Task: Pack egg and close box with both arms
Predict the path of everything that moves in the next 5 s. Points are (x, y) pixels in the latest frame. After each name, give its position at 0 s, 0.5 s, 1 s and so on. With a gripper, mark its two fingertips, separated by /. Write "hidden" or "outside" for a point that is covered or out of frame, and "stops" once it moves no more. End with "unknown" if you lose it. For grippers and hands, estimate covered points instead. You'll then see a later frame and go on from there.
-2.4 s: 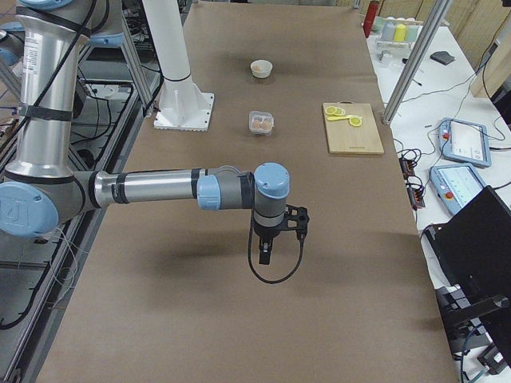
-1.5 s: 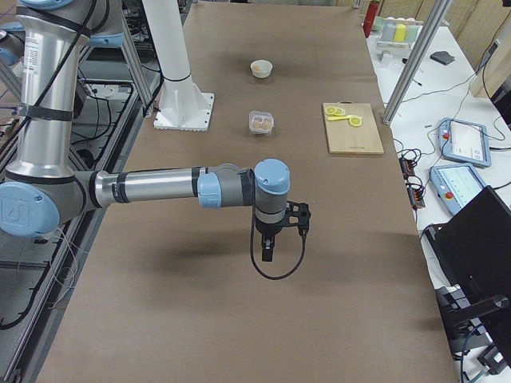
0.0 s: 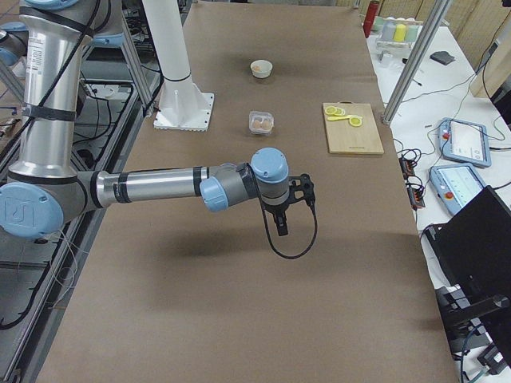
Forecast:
robot's left gripper: outside outside (297, 10)/(287, 13) (292, 30)/(279, 31) (284, 51)/(269, 52) (276, 62)/(262, 62) (271, 65)/(259, 65) (267, 69)/(256, 68) (264, 71)/(253, 70) stops
robot's right gripper: (278, 203)/(285, 228) (289, 188)/(294, 212) (294, 176)/(300, 198) (295, 172)/(302, 193) (295, 171)/(301, 192) (297, 169)/(301, 187) stops

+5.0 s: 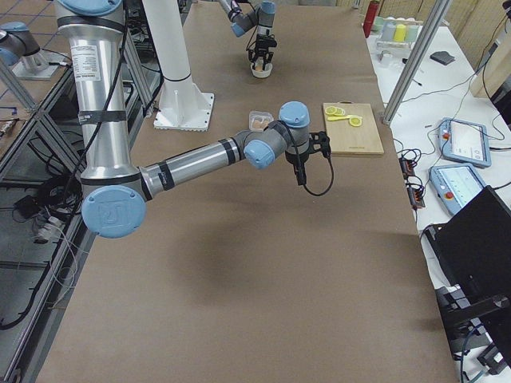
brown egg: (258, 69) (258, 68) (261, 69) (263, 75) (262, 87) (259, 97) (258, 104) (257, 109) stops
robot's left gripper: (262, 72)/(253, 71) (260, 71)/(253, 70) (262, 71)/(255, 70) (272, 75)/(264, 74) (276, 87)/(268, 86) (262, 101)/(254, 100) (259, 107)/(251, 107) (261, 112)/(253, 111) stops

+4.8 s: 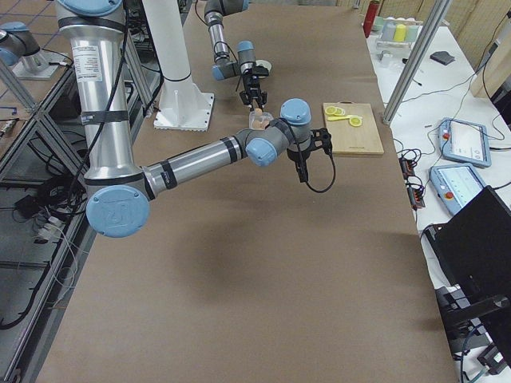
robot's left gripper: (262, 114)/(253, 114) (263, 114)/(252, 114) (263, 112)/(252, 112) (267, 105)/(257, 104) (275, 90)/(266, 89) (289, 57)/(283, 59) (306, 21)/(303, 24) (310, 4)/(305, 10) outside/(306, 0) stops
robot's right gripper: (299, 162)/(304, 180) (300, 160)/(305, 179) (300, 160)/(305, 178) (300, 158)/(304, 176) (297, 150)/(301, 169) (292, 141)/(294, 159) (280, 130)/(280, 147) (265, 127)/(264, 138) (253, 127)/(253, 127) (253, 112)/(253, 112) (263, 100)/(263, 100)

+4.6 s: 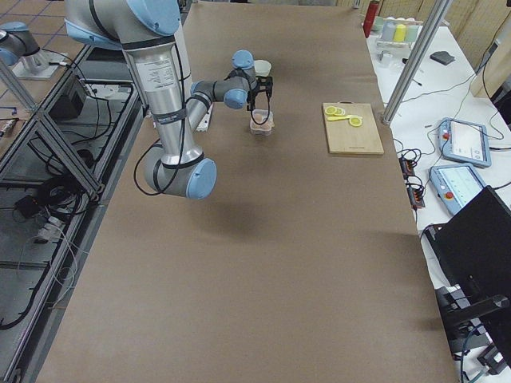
robot's left gripper: outside/(306, 0) outside outside outside outside outside stops
robot's right gripper: (254, 110)/(254, 110) (265, 99)/(265, 99) (285, 104)/(284, 110) (310, 118)/(310, 134) (330, 155)/(334, 175) (314, 203)/(318, 227) (273, 234)/(273, 261) (263, 236)/(263, 263) (265, 234)/(265, 261) stops

